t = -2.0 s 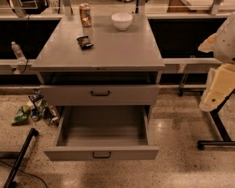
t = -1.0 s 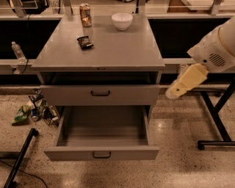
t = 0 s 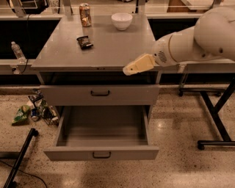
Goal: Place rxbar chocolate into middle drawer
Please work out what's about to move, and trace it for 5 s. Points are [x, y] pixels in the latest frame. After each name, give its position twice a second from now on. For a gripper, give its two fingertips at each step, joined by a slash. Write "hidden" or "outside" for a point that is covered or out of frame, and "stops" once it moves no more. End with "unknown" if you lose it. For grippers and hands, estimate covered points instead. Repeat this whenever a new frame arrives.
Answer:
robot gripper with yellow fingers: [125, 73]/[126, 69] [123, 65]/[123, 61] [118, 63]/[118, 60] [107, 62]/[107, 59] [96, 61]/[96, 58] [86, 59]/[86, 56] [79, 55]/[78, 53] [75, 51]/[75, 48] [72, 50]/[71, 47] [72, 50]/[73, 46] [77, 48]/[77, 44]

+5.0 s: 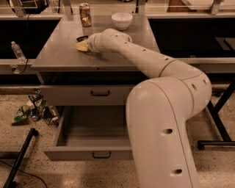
black rxbar chocolate bar: [85, 42] [84, 43] [89, 46] [98, 50] [107, 54] [113, 76] [114, 97] [113, 111] [111, 116] [107, 122] [102, 129]
robot gripper with yellow fingers: [77, 48]/[77, 44] [80, 47]/[79, 44] [88, 50]/[87, 47] [99, 54]/[98, 51] [109, 58]/[108, 55] [115, 79]/[115, 75] [116, 100]/[116, 96] [114, 112]/[113, 109] [112, 117]/[111, 114] [109, 123]/[108, 120] [104, 131]/[103, 128]

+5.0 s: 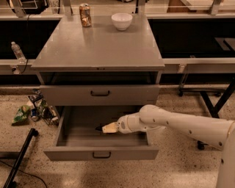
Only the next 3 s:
black rxbar chocolate bar: [102, 129] [100, 131] [98, 129] [100, 128] [106, 135] stops
robot gripper with yellow fingers: [104, 131]/[103, 128] [101, 133]/[100, 130] [98, 130]/[97, 128] [98, 130]/[98, 127] [96, 130]/[96, 127] [110, 127]/[110, 124] [126, 126]/[126, 122]

